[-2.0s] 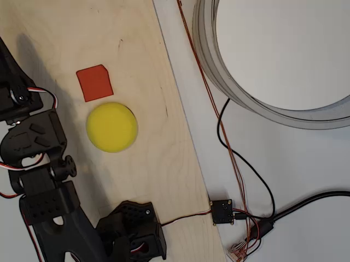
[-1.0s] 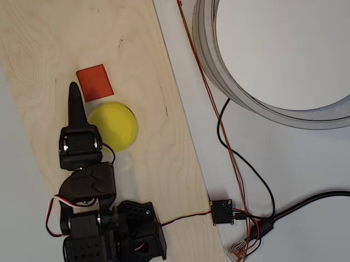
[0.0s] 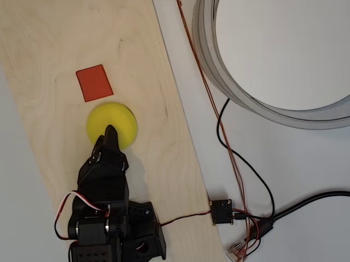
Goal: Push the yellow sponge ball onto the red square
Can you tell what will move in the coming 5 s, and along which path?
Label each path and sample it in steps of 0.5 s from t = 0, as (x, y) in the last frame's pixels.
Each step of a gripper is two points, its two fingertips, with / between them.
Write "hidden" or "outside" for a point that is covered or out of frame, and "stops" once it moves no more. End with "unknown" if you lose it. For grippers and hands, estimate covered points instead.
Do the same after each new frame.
yellow sponge ball: (112, 127) (112, 127) (110, 124) (105, 119) (105, 127) (106, 128) (106, 128) (106, 128) (106, 127) (104, 115) (101, 87)
gripper: (104, 134)/(109, 128) (108, 130)/(113, 123) (108, 116)/(113, 110) (100, 97)/(105, 91) (98, 74)/(103, 67) (98, 97)/(102, 91) (100, 138)/(105, 132) (105, 145)/(110, 140) (105, 133)/(109, 128) (103, 119)/(107, 114) (99, 95)/(104, 90)

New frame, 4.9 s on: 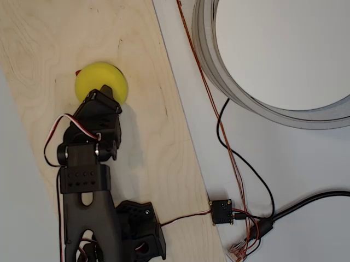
gripper: (99, 96)/(104, 90) (100, 93)/(104, 87) (100, 88)/(104, 83) (98, 82)/(103, 76) (98, 84)/(103, 77) (103, 85)/(107, 78) (119, 67)/(123, 60) (131, 64)/(135, 57) (131, 63)/(135, 56) (122, 61)/(126, 54) (118, 62)/(122, 55)

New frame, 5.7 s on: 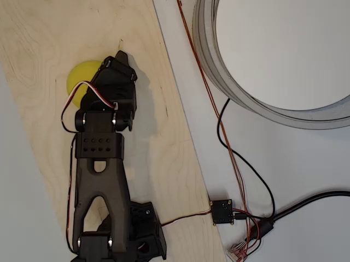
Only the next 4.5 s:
gripper: (115, 61)/(119, 55) (110, 51)/(114, 42) (52, 17)/(50, 9) outside (20, 9)/outside (30, 27)/(30, 27) (24, 41)/outside (35, 42)/(35, 41) (25, 46)/(4, 46) (29, 46)/(29, 46)

